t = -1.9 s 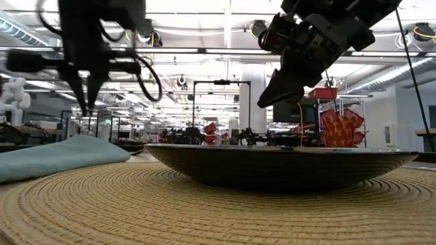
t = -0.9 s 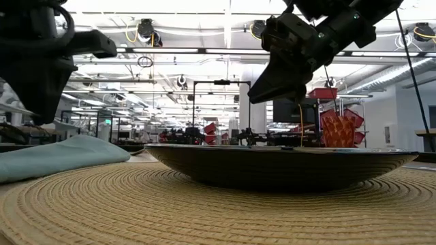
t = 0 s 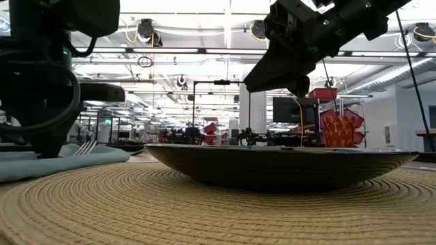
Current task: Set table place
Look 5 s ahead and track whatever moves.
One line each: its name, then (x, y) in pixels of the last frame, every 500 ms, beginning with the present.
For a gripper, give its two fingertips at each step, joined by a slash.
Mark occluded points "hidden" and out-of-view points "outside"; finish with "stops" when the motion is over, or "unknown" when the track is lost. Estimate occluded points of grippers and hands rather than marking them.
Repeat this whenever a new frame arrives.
robot's left gripper: (42, 161)/(42, 161) (47, 163)/(41, 163) (47, 154)/(29, 154) (88, 78)/(72, 78) (102, 23)/(96, 22) (97, 21)/(93, 18) (96, 23)/(92, 20) (95, 23)/(90, 20) (93, 21)/(88, 17) (94, 87)/(91, 88) (114, 114)/(113, 114)
robot's right gripper: (245, 84)/(247, 89) (245, 85)/(247, 90) (245, 85)/(247, 90) (241, 80)/(242, 85) (233, 82)/(236, 87) (184, 113)/(188, 118) (144, 128)/(151, 134) (148, 130)/(157, 140) (148, 131)/(157, 140) (129, 106)/(138, 113) outside

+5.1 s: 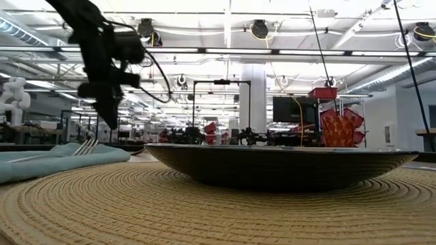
silver spoon: (131, 152) (131, 152) (131, 152) (183, 125) (280, 77) (392, 113) (414, 83) hidden hidden hidden hidden
robot's left gripper: (113, 127)/(112, 127) (110, 150)/(108, 152) (116, 157)/(116, 157) (191, 120)/(191, 120) (277, 76)/(277, 76) (381, 88)/(381, 88) (400, 63)/(400, 63) outside outside outside outside

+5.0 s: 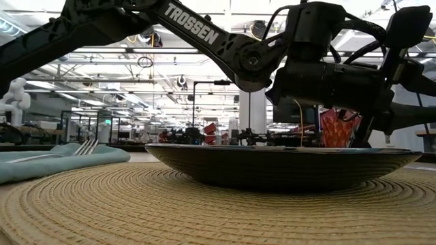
robot's left gripper: outside outside (329, 14)/(333, 7) outside outside outside outside outside outside outside outside
robot's right gripper: outside outside outside (421, 100)/(423, 97) (388, 129)/(395, 127) (370, 104)/(380, 114) outside outside outside outside outside

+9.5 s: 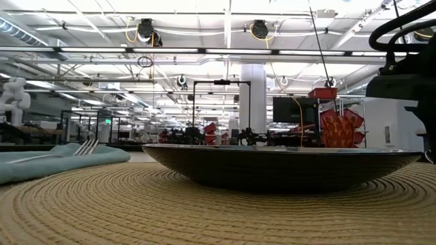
robot's left gripper: outside outside outside outside outside outside outside outside outside outside (146, 46)/(146, 45)
robot's right gripper: outside outside outside outside outside outside outside outside (431, 91)/outside (354, 41)/(360, 42) (366, 83)/(371, 80)

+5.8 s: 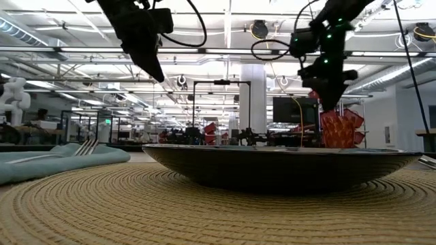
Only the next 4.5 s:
red textured cup: (339, 136) (339, 136) (339, 136) (344, 134) (345, 131) (332, 129) (320, 127) (311, 129) stops
robot's left gripper: (162, 80)/(162, 79) (159, 80)/(158, 78) (159, 79)/(158, 78) (157, 77)/(156, 75) (152, 78)/(151, 76) (148, 80)/(147, 78) (147, 78)/(145, 76) (145, 76)/(143, 74) (142, 75)/(139, 72) (142, 75)/(140, 73)
robot's right gripper: (328, 111)/(332, 109) (321, 118)/(325, 115) (329, 119)/(333, 117) (347, 132)/(348, 132) (341, 125)/(341, 125) (328, 118)/(328, 118) (326, 130)/(326, 130) (311, 120)/(311, 120) (312, 125)/(312, 125) (312, 124)/(312, 125)

